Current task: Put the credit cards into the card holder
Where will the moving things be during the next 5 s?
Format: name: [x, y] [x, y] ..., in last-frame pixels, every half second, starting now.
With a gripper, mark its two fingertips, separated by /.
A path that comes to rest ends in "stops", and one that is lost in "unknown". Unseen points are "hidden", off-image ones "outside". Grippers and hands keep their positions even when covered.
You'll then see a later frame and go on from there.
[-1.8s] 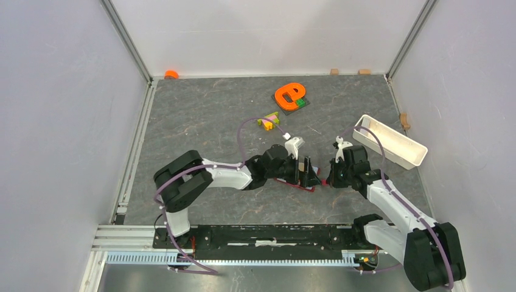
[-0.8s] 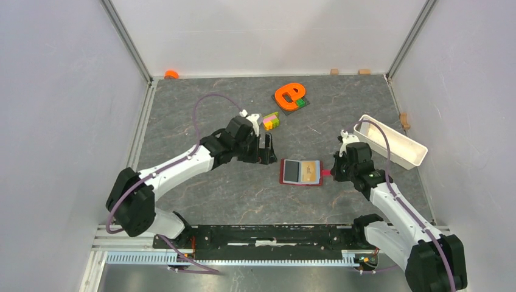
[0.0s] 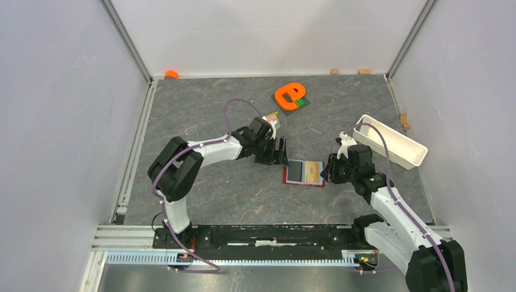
robot's left gripper: [272, 163]/[288, 165] [276, 165]/[289, 166] [281, 169]/[290, 170] [285, 172]/[291, 173] [285, 172]/[291, 173] [284, 172]/[292, 172] [272, 158]/[282, 157] [269, 152]/[281, 152] [257, 136]/[273, 135] [243, 124]/[263, 127] [242, 125]/[261, 129]
robot's right gripper: [321, 173]/[326, 173] [316, 179]/[320, 179] [313, 179]/[317, 179] [310, 178]/[313, 178] [309, 174]/[312, 175] [303, 173]/[306, 173] [295, 173]/[299, 173] [290, 170]/[295, 169] [293, 158]/[308, 156] [344, 118]/[367, 121] [353, 120]/[374, 123]

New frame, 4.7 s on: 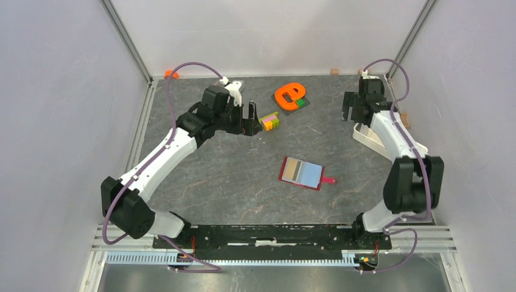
robot's right gripper: [349, 117]/[372, 119] [351, 124]/[373, 126] [347, 125]/[367, 129] [349, 122]/[367, 126] [354, 120]/[365, 123] [358, 123]/[361, 124] [359, 119]/[374, 122] [354, 124]/[373, 130] [354, 128]/[368, 132] [362, 126]/[368, 128] [364, 127]/[370, 128]

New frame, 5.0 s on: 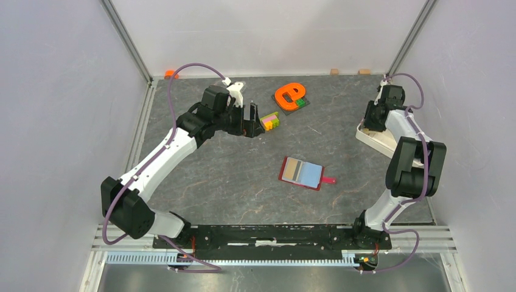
robot's left gripper: [245, 127]/[264, 131] [245, 127]/[264, 131] [245, 127]/[264, 131] [245, 128]/[264, 131] [245, 128]/[264, 131] [245, 128]/[264, 131] [245, 128]/[264, 131] [245, 128]/[264, 132] [245, 129]/[264, 132] [275, 126]/[290, 127] [311, 125]/[325, 123]
robot's right gripper: [364, 127]/[370, 128] [362, 127]/[376, 130] [369, 123]/[388, 130] [370, 127]/[382, 135] [373, 126]/[379, 130] [375, 124]/[383, 131] [373, 124]/[379, 129] [375, 121]/[377, 123] [378, 116]/[379, 117] [376, 126]/[382, 132] [367, 127]/[375, 133]

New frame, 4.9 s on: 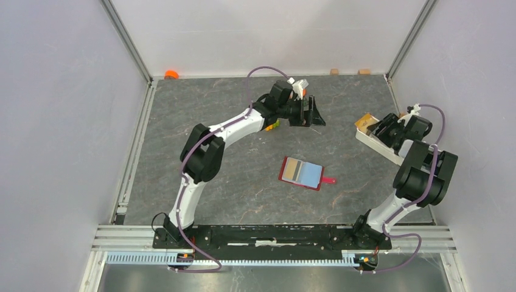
orange credit card: [366, 123] [361, 121] [341, 124] [331, 126] [328, 127] [326, 125] [320, 120] [313, 117] [313, 130] [312, 160] [310, 181]
white rectangular tray: [393, 141] [387, 141] [367, 141] [357, 141] [353, 141] [352, 140] [348, 141] stops
robot's left gripper: [310, 125]/[324, 124] [313, 127]/[327, 126] [312, 131]/[325, 129] [310, 138]/[321, 136] [316, 134]/[322, 133] [320, 131]/[320, 131] [312, 131]/[312, 131] [309, 119]/[309, 119] [308, 135]/[308, 135] [301, 147]/[309, 145] [274, 170]/[289, 169]
robot's right gripper: [369, 127]/[377, 134] [356, 126]/[364, 131] [336, 131]/[344, 134] [324, 137]/[332, 137] [322, 137]/[329, 138] [322, 138]/[329, 138] [319, 140]/[331, 141] [327, 129]/[339, 131] [313, 132]/[319, 132] [316, 137]/[316, 137] [307, 176]/[307, 176]

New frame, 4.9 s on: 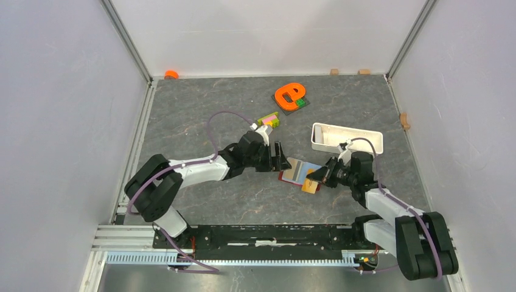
red card holder: [302, 173] [302, 173] [302, 173] [302, 173] [302, 173] [303, 174] [306, 176] [311, 177] [315, 179] [319, 181] [324, 183]
orange credit card: [310, 181] [308, 178] [307, 173] [306, 170] [305, 171] [305, 172] [307, 174] [312, 175] [316, 177] [319, 178] [322, 179]
robot's left gripper: [276, 167]/[291, 167] [277, 169]/[289, 170] [279, 168]/[289, 169] [280, 168]/[288, 168] [281, 168]/[288, 168] [281, 168]/[287, 168] [281, 168]/[287, 169] [281, 168]/[287, 169] [282, 169]/[288, 170] [290, 169]/[295, 169] [298, 171]/[303, 172]
robot's right gripper: [307, 176]/[307, 176] [306, 171]/[306, 171] [304, 168]/[304, 168] [305, 166]/[305, 166] [302, 166]/[302, 166] [301, 167]/[304, 169] [302, 166]/[308, 170] [306, 168]/[313, 172] [311, 169]/[318, 174] [314, 170]/[322, 176] [319, 172]/[327, 178]

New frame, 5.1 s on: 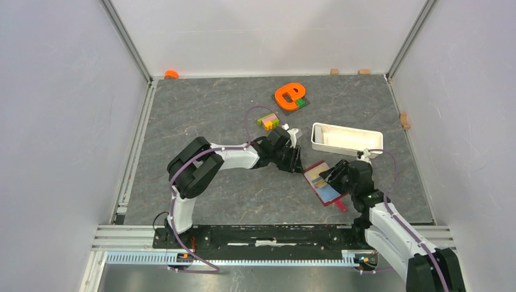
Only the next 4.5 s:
orange credit card: [322, 180] [322, 185] [314, 183] [305, 171] [299, 166] [296, 167] [295, 165] [300, 165] [313, 178] [321, 183]
robot's left gripper: [299, 171]/[304, 173] [301, 171]/[305, 172] [283, 170]/[289, 172] [277, 173]/[288, 176] [290, 179]/[293, 181] [298, 180]/[298, 180] [295, 179]/[295, 179] [292, 172]/[301, 174] [292, 165]/[306, 167] [293, 164]/[304, 168]
robot's right gripper: [321, 174]/[327, 179] [322, 180]/[322, 180] [312, 177]/[312, 177] [304, 157]/[304, 157] [293, 160]/[293, 160] [290, 166]/[292, 162] [293, 164]/[294, 161] [301, 162]/[301, 162] [319, 183]/[319, 183] [323, 180]/[323, 180]

